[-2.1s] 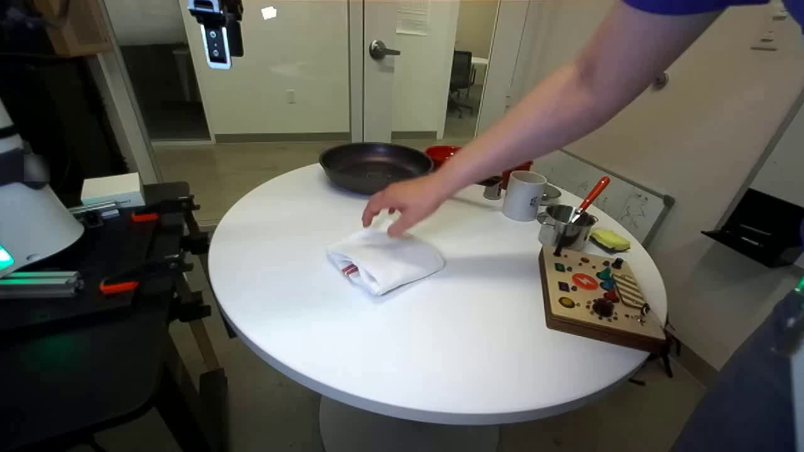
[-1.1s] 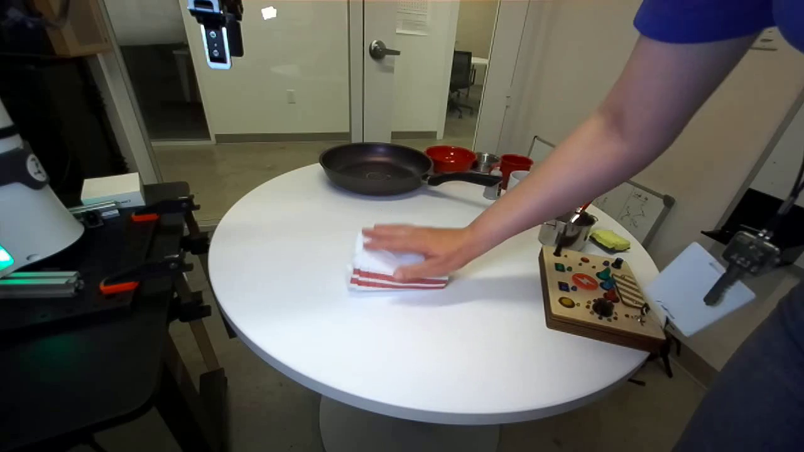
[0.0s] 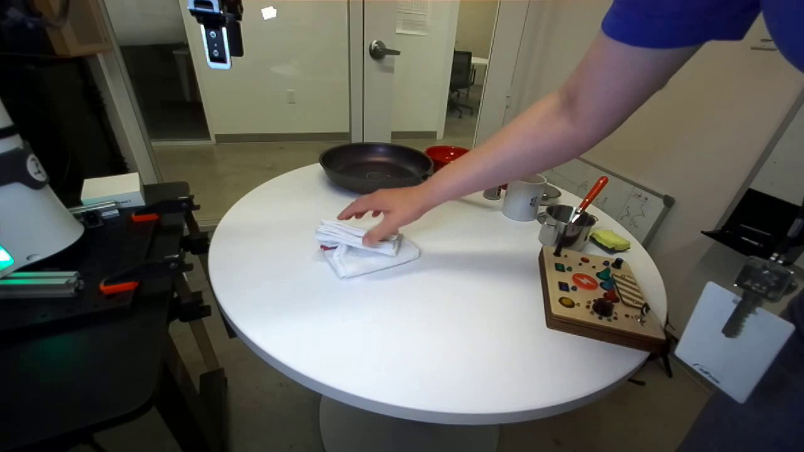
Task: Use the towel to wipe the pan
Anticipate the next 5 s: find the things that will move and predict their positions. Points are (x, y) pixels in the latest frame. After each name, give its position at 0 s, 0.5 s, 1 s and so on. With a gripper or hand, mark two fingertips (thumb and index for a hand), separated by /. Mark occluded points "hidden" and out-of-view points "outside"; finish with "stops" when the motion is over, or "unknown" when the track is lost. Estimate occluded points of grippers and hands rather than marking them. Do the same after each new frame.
white towel with red stripes: (368, 247) (386, 257) (375, 253) (376, 256) stops
black frying pan: (383, 169) (383, 169) (383, 169) (383, 169) (386, 173) (400, 187) (410, 195) stops
human hand: (366, 242)/(338, 217) (409, 275)/(373, 243) (375, 268)/(364, 243) (391, 252)/(370, 222) (420, 196)/(422, 177) (467, 213)/(474, 216) (479, 225)/(486, 229) outside outside outside outside
gripper: (223, 69)/(236, 59) (223, 69)/(236, 59) (223, 69)/(236, 59) (223, 69)/(236, 59) (223, 69)/(236, 59) (223, 69)/(236, 59) (223, 69)/(236, 59) (241, 75)/(247, 63) (317, 112)/(303, 105) (321, 154)/(303, 152) (317, 177)/(303, 180)

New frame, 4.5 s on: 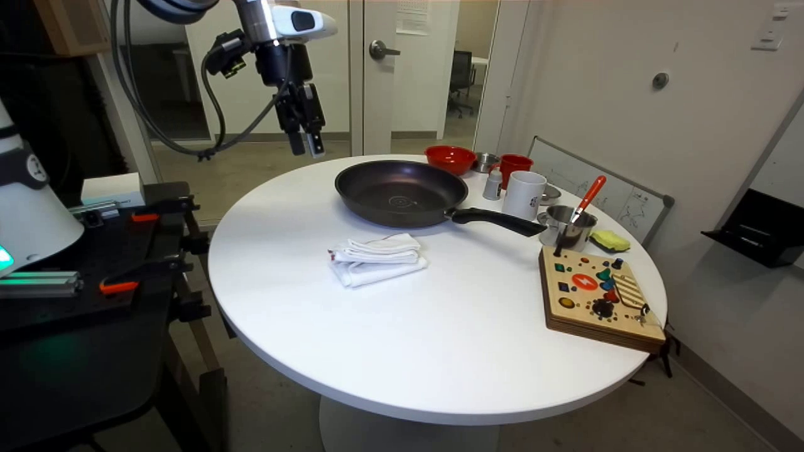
white towel with red stripes: (378, 260) (378, 260) (378, 260) (378, 260) (378, 260) (378, 260) (379, 261) (382, 264) (383, 262) (383, 253) (382, 244)
gripper: (321, 156)/(303, 154) (316, 180)/(302, 182) (334, 199)/(326, 196) (334, 201)/(325, 198) (341, 206)/(330, 205) (345, 232)/(335, 229) (359, 251)/(349, 246) (373, 265)/(364, 258) (375, 268)/(370, 264) (377, 265)/(375, 262) (372, 251)/(370, 246)

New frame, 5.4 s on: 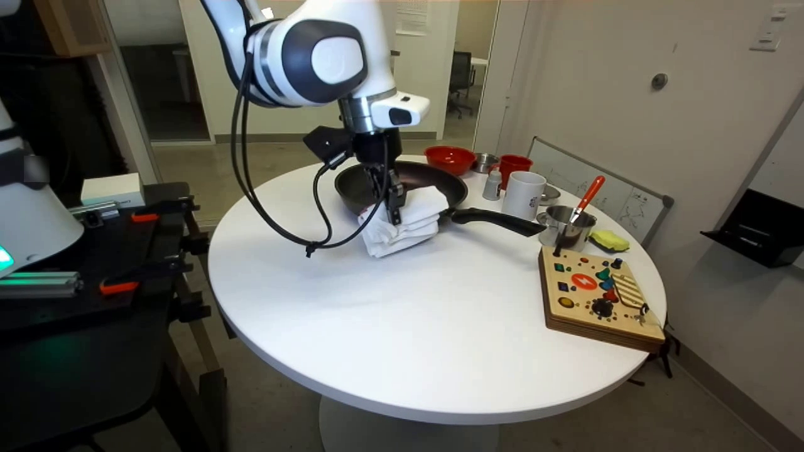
white towel with red stripes: (402, 222) (420, 203) (420, 205) (428, 178) (429, 176) (400, 187) (387, 188) (377, 188) (362, 183) (358, 179) (353, 176)
gripper: (397, 224)/(393, 221) (419, 204)/(414, 202) (413, 208)/(409, 205) (425, 184)/(420, 181) (425, 181)/(420, 179) (392, 198)/(387, 196) (389, 201)/(384, 199) (376, 203)/(370, 202) (358, 193)/(352, 191) (349, 188)/(343, 186) (353, 183)/(347, 182)

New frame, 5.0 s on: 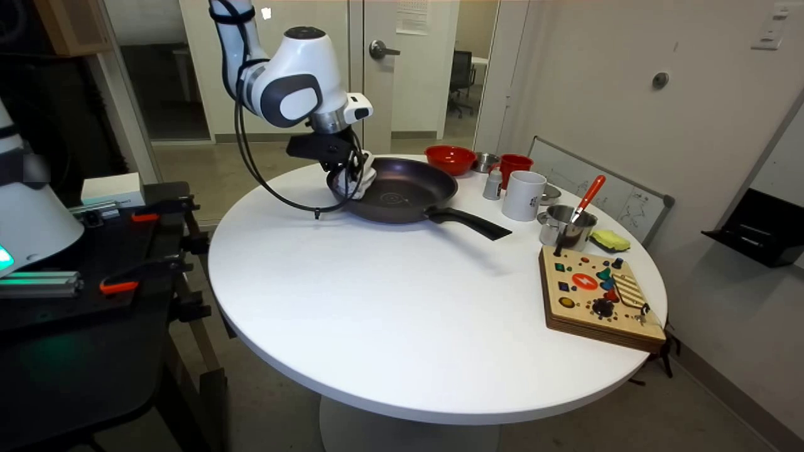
white towel with red stripes: (353, 176) (349, 172) (343, 172) (344, 172) (362, 171) (383, 173) (406, 178) (428, 182) (433, 186) (432, 189) (413, 192)
gripper: (353, 183)/(347, 182) (347, 177)/(341, 176) (342, 179)/(336, 176) (342, 178)/(337, 176) (352, 177)/(347, 174) (385, 178)/(379, 176) (410, 184)/(405, 182) (428, 193)/(423, 191) (435, 200)/(429, 198) (433, 202)/(427, 200) (412, 204)/(406, 202)

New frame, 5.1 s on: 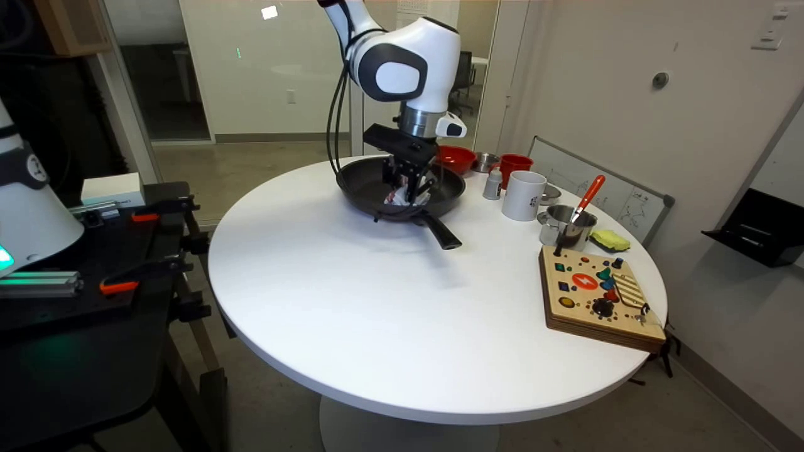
white towel with red stripes: (408, 193) (391, 190) (393, 186) (396, 181) (400, 177) (424, 185) (432, 190) (413, 193) (376, 183) (390, 181) (413, 190)
gripper: (407, 207)/(401, 205) (390, 200)/(384, 198) (368, 188)/(362, 186) (374, 179)/(368, 177) (401, 181)/(395, 179) (427, 191)/(421, 189) (438, 202)/(432, 200) (411, 203)/(405, 201) (378, 187)/(372, 185) (394, 190)/(388, 189) (419, 203)/(412, 202)

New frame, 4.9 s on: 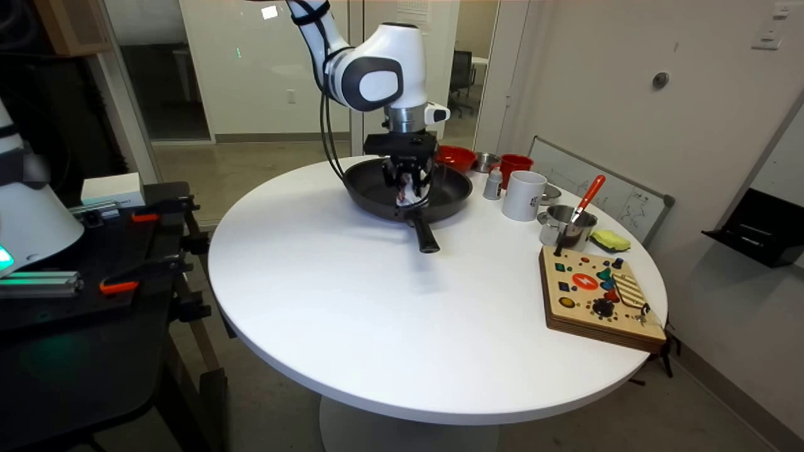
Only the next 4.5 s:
white towel with red stripes: (411, 188) (418, 193) (434, 189) (460, 176) (511, 149) (535, 171) (530, 206) (512, 220) (501, 231) (500, 251)
gripper: (416, 200)/(409, 200) (422, 204)/(416, 204) (442, 202)/(435, 201) (467, 180)/(459, 180) (526, 130)/(517, 132) (547, 163)/(537, 166) (530, 210)/(522, 214) (508, 219)/(502, 221) (500, 223)/(489, 228) (508, 216)/(484, 228)

